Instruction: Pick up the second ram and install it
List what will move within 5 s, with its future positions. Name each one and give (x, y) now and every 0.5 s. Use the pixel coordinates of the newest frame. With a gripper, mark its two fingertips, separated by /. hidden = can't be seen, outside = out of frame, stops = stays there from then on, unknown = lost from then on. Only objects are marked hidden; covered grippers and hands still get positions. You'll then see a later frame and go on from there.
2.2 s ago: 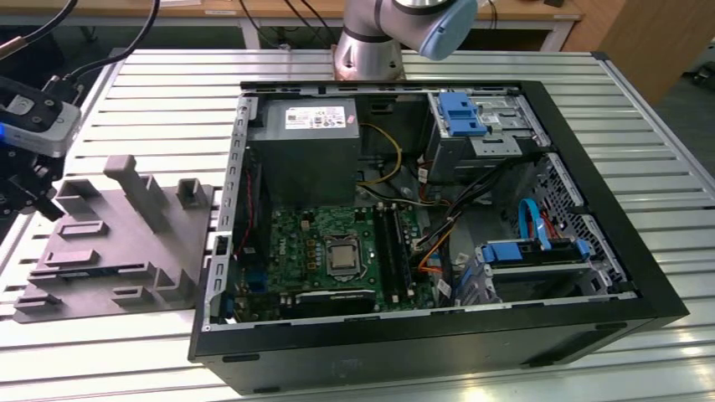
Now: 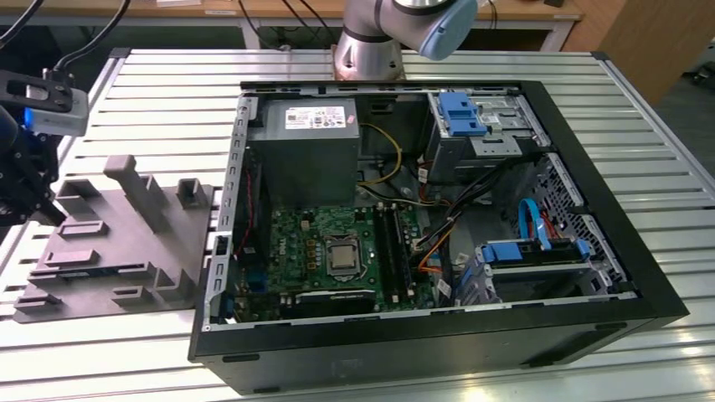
gripper: (65, 231)/(65, 231) (66, 233)/(66, 233) (68, 235)/(67, 235) (68, 238)/(68, 238) (69, 242)/(69, 242) (69, 247)/(69, 247) (70, 253)/(70, 253) (72, 258)/(72, 258) (75, 261)/(75, 261) (78, 264)/(78, 265) (79, 268)/(79, 268)

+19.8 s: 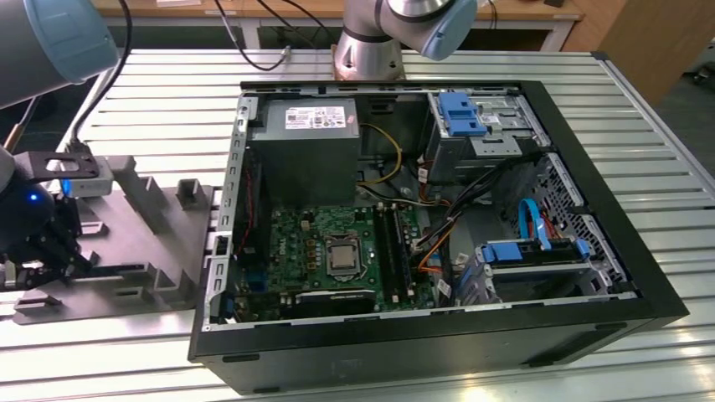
RAM stick: (89, 272) (89, 272) (88, 271) (88, 271) (87, 271) (85, 269) (81, 266) (78, 263) (74, 260) (70, 255) (65, 251)
gripper: (92, 277)/(91, 278) (91, 277)/(91, 278) (91, 276)/(90, 278) (91, 276)/(90, 278) (90, 276)/(89, 277) (88, 274)/(87, 275) (85, 271)/(84, 273) (81, 269)/(81, 270) (77, 266)/(77, 267) (72, 262)/(72, 263) (67, 257)/(66, 259)

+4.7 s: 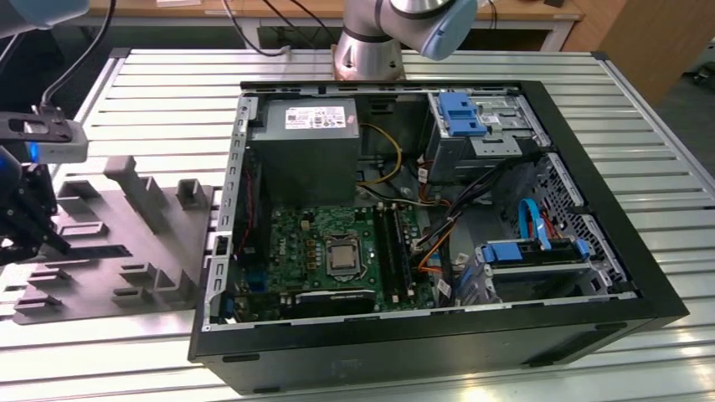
RAM stick: (68, 254) (63, 249) (58, 243) (51, 238) (45, 231) (36, 223) (27, 215) (17, 206) (9, 197) (3, 186) (0, 174)
gripper: (70, 260)/(70, 261) (64, 255)/(64, 257) (57, 250)/(57, 252) (51, 245)/(50, 246) (43, 239)/(42, 240) (34, 232)/(34, 233) (25, 224)/(25, 226) (15, 216)/(14, 218) (3, 207)/(2, 208) outside outside

